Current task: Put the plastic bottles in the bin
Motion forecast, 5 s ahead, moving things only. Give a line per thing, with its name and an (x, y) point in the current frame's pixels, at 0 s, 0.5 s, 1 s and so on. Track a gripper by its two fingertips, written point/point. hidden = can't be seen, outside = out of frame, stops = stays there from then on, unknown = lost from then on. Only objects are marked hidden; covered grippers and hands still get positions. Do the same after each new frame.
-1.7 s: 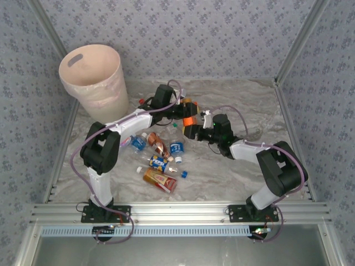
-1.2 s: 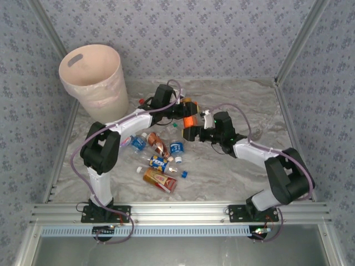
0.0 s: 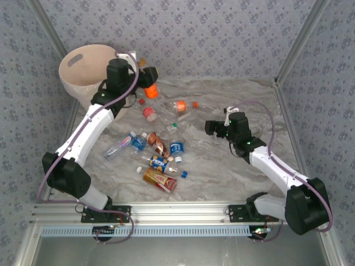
robot's left gripper: (144, 72)/(155, 70) (107, 53)/(120, 51) (80, 54)/(94, 52) (71, 70)/(83, 66) (67, 69)/(87, 61) (99, 69)/(120, 62) (125, 99)/(145, 93) (128, 154)/(147, 144) (109, 146)/(129, 139) (108, 139)/(128, 137) (110, 145)/(129, 144)
robot's right gripper: (209, 122)/(227, 123) (209, 124)/(228, 125) (209, 124)/(228, 126) (208, 123)/(227, 125) (209, 125)/(227, 126) (209, 125)/(228, 127) (211, 125)/(229, 127) (213, 128)/(231, 130) (214, 128)/(232, 130) (215, 129)/(234, 131) (198, 136)/(214, 131)

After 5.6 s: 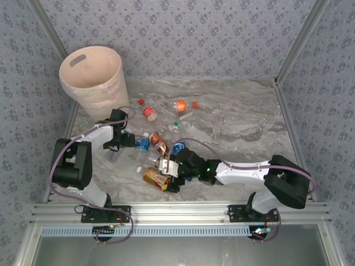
clear bottle with pink label: (119, 146) (120, 146) (135, 142) (133, 136) (130, 108) (111, 61) (93, 52) (101, 76) hidden (103, 82) (103, 82)
small water bottle with light blue label: (141, 146) (142, 144) (152, 133) stops
Pepsi bottle: (168, 167) (170, 161) (186, 144) (188, 141) stops
gold and red tea bottle: (158, 180) (157, 172) (170, 155) stops
brown coffee bottle: (160, 146) (162, 142) (171, 128) stops
clear bottle with dark blue label: (178, 146) (181, 144) (195, 127) (197, 125) stops
cola bottle with red cap: (151, 114) (151, 113) (153, 108) stops
clear bottle with green cap: (185, 120) (186, 119) (194, 114) stops
robot's left gripper: (112, 145)/(130, 144) (113, 146)/(130, 144) (127, 145)/(142, 142) (127, 144)/(137, 142) (129, 113)/(139, 112) (109, 53)/(119, 52) (85, 52)/(95, 48) (96, 62)/(111, 55) (102, 62)/(120, 54) (116, 94)/(131, 87) (116, 99)/(132, 92)
robot's right gripper: (163, 185)/(165, 164) (155, 179)/(158, 158) (171, 158)/(180, 141) (173, 147)/(185, 129) (198, 123)/(217, 116) (200, 122)/(219, 116) (202, 122)/(222, 117) (206, 125)/(225, 123) (210, 131)/(229, 129) (200, 140)/(215, 132) (192, 147)/(199, 134)

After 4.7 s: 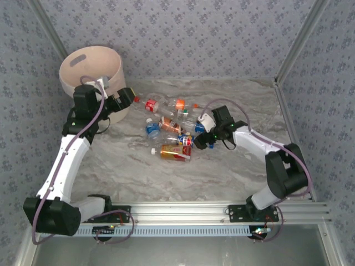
Pepsi bottle: (188, 141) (188, 142) (188, 143) (190, 141) (193, 128) (195, 117) (190, 114) (181, 112) (173, 106) (155, 88) (120, 61)
robot's left gripper: (117, 99)/(132, 92) (116, 99)/(131, 92) (115, 98)/(131, 92) (116, 100)/(131, 94) (128, 100)/(141, 94) (160, 107)/(173, 104) (176, 103)/(187, 99) (180, 96)/(192, 95) (179, 96)/(187, 95) (156, 70)/(165, 69) (111, 42)/(123, 41)
robot's right gripper: (196, 142)/(208, 131) (193, 148)/(198, 135) (196, 152)/(199, 139) (196, 153)/(199, 143) (194, 141)/(200, 132) (189, 128)/(197, 123) (180, 124)/(187, 121) (174, 124)/(180, 121) (173, 126)/(184, 120) (190, 126)/(206, 117) (211, 119)/(230, 117)

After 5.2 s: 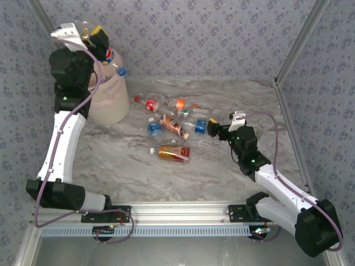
small water bottle with light blue label: (155, 131) (155, 131) (155, 131) (155, 131) (155, 131) (155, 131) (155, 131) (155, 131) (155, 131) (154, 129) (153, 109)
Pepsi bottle: (102, 50) (96, 52) (100, 69) (100, 80) hidden (97, 85) stops
robot's left gripper: (86, 29)/(99, 27) (78, 34)/(89, 31) (93, 53)/(105, 49) (95, 50)/(114, 43) (112, 61)/(133, 55) (130, 107)/(149, 101) (142, 131)/(160, 126) (147, 136)/(164, 132) (148, 136)/(161, 133) (147, 133)/(158, 131) (148, 120)/(159, 118)
robot's right gripper: (212, 119)/(231, 118) (212, 119)/(231, 118) (212, 123)/(231, 122) (212, 124)/(231, 123) (211, 125)/(230, 125) (194, 136)/(210, 130) (183, 144)/(198, 135) (185, 140)/(201, 131) (186, 140)/(202, 131) (187, 138)/(203, 129) (189, 136)/(206, 127)

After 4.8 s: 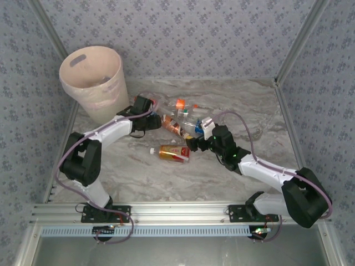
small water bottle with light blue label: (154, 121) (152, 86) (125, 53) (101, 53) (74, 60) (78, 75) (86, 84) hidden (87, 86) stops
robot's left gripper: (147, 125)/(158, 123) (149, 92)/(160, 91) (123, 54)/(135, 53) (74, 48)/(87, 44) (57, 60)/(69, 56) (64, 66)/(81, 63) (65, 59)/(86, 54) (130, 55)/(149, 67) (169, 103)/(175, 122) (178, 136)/(181, 155) (177, 140)/(180, 158)
robot's right gripper: (188, 137)/(205, 127) (190, 135)/(208, 126) (191, 132)/(209, 124) (191, 132)/(209, 123) (191, 131)/(209, 123) (194, 131)/(212, 123) (194, 131)/(213, 124) (197, 134)/(215, 129) (187, 150)/(202, 139) (187, 160)/(201, 148) (194, 146)/(211, 140)

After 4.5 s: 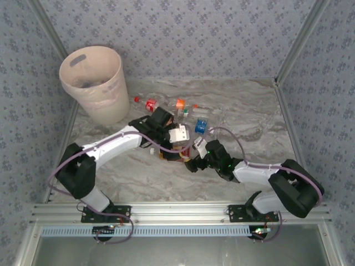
gold and red tea bottle: (171, 153) (171, 152) (171, 152) (171, 150) (172, 139) (170, 119) (161, 95) (139, 69) (105, 54) (91, 50) (96, 65)
brown coffee bottle: (174, 126) (174, 126) (174, 126) (174, 126) (174, 128) (173, 132) (171, 138) (170, 141) (169, 138) (170, 135) (170, 134)
robot's left gripper: (178, 136)/(181, 155) (177, 140)/(180, 158) (174, 140)/(179, 156) (176, 143)/(180, 154) (173, 133)/(179, 143) (171, 115)/(180, 123) (165, 94)/(176, 100) (139, 60)/(152, 64) (91, 46)/(106, 45) (82, 47)/(96, 43) (82, 59)/(95, 52)
robot's right gripper: (187, 160)/(201, 148) (194, 147)/(211, 140) (200, 142)/(218, 138) (204, 140)/(222, 138) (205, 139)/(223, 138) (204, 134)/(222, 132) (198, 123)/(217, 118) (186, 133)/(203, 123) (167, 151)/(177, 135) stops

